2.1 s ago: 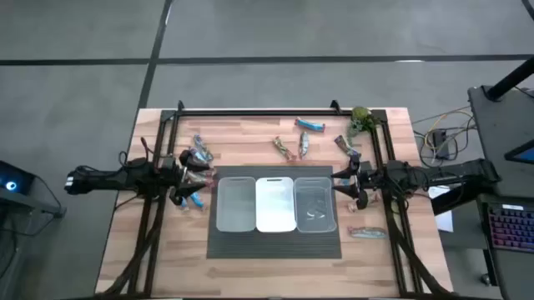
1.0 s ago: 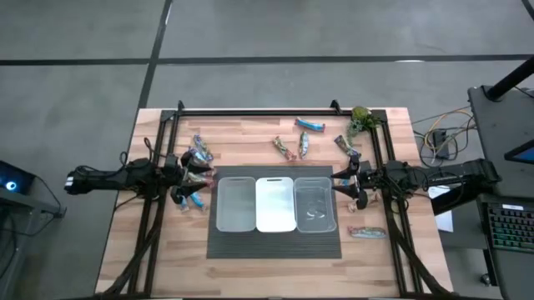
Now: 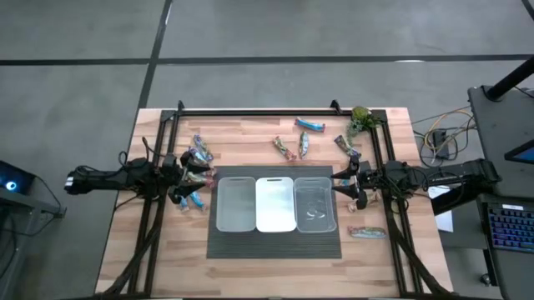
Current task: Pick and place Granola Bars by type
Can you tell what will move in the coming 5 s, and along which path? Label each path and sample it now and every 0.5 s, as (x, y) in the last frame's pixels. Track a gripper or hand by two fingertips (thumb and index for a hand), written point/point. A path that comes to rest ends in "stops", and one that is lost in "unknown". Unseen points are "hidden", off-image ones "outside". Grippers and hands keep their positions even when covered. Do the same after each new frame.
robot's left gripper: (209, 168)/(205, 181) (208, 168)/(203, 179) (208, 168)/(206, 174) (206, 170)/(206, 170) (193, 156)/(193, 156) (188, 142)/(188, 142) (187, 134)/(187, 134) (197, 141)/(197, 141) (195, 141)/(195, 141) (194, 145)/(194, 145) (198, 158)/(198, 158)
robot's right gripper: (331, 187)/(330, 178) (331, 187)/(330, 178) (332, 182)/(331, 174) (333, 177)/(332, 174) (344, 162)/(344, 162) (356, 145)/(356, 145) (381, 122)/(381, 122) (361, 129)/(361, 129) (355, 135)/(355, 135) (349, 148)/(349, 148) (335, 160)/(335, 160)

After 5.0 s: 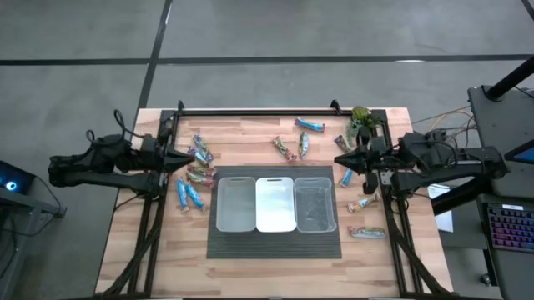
robot's left gripper: (198, 158)/(198, 158) (198, 163)/(198, 163) (205, 170)/(205, 170) (206, 170)/(206, 170) (207, 171)/(207, 171) (198, 145)/(198, 145) (197, 144)/(197, 144) (202, 152)/(202, 152) (209, 175)/(209, 175) stops
robot's right gripper: (335, 160)/(335, 160) (333, 160)/(333, 160) (333, 159)/(333, 159) (339, 158)/(339, 158) (341, 159)/(341, 159) (346, 164)/(346, 164) stops

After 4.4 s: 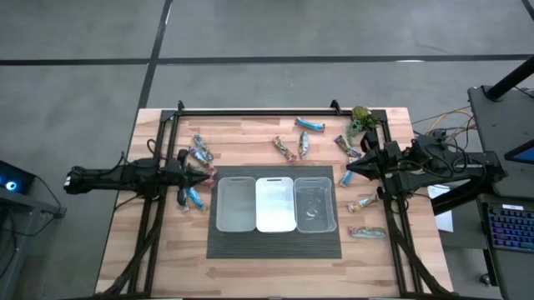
robot's right gripper: (347, 168)/(347, 168) (347, 168)/(347, 168) (347, 168)/(347, 168) (347, 166)/(347, 166) (347, 159)/(347, 159) (348, 157)/(348, 157) (343, 152)/(343, 152) (341, 141)/(341, 141) (325, 133)/(325, 133) (326, 130)/(326, 130) (339, 134)/(339, 134)

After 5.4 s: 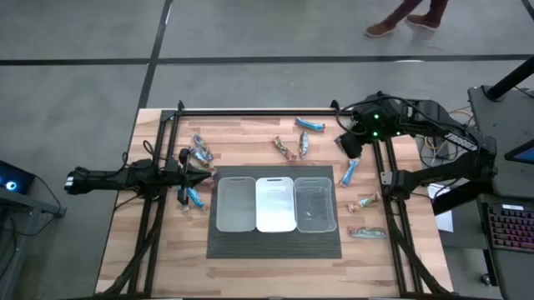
human hand: outside outside outside outside (367, 298)/(374, 298) (365, 298)/(373, 295) (363, 298)/(372, 291) (360, 298)/(370, 287) (358, 298)/(368, 287) (353, 298)/(364, 286) (353, 298)/(363, 286)
robot's right gripper: (342, 138)/(342, 138) (325, 134)/(325, 134) (324, 130)/(324, 130) (326, 117)/(326, 117) (320, 113)/(320, 113) (314, 106)/(314, 106) (314, 112)/(316, 108) (314, 113)/(318, 104) (314, 115)/(319, 106) (316, 119)/(320, 111) (316, 120)/(320, 112)

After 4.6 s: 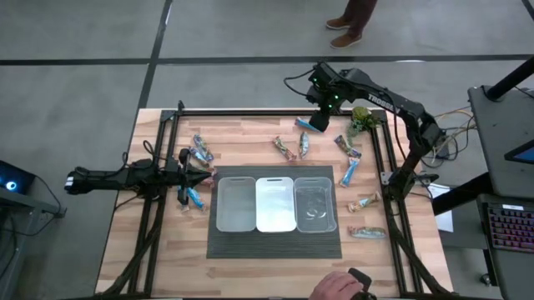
human hand: (352, 298)/(363, 286) (353, 298)/(364, 286) (353, 298)/(364, 286) (342, 297)/(353, 279) (353, 298)/(363, 289) (357, 298)/(366, 291) outside outside (340, 296)/(360, 278) (340, 290)/(353, 271) (347, 282)/(348, 262)
robot's right gripper: (316, 120)/(320, 112) (315, 120)/(319, 111) (314, 119)/(318, 110) (313, 119)/(317, 111) (312, 120)/(316, 112) (311, 121)/(315, 113) (311, 121)/(314, 112) (311, 121)/(313, 112) (311, 122)/(313, 113) (310, 128)/(312, 120) (312, 126)/(313, 118)

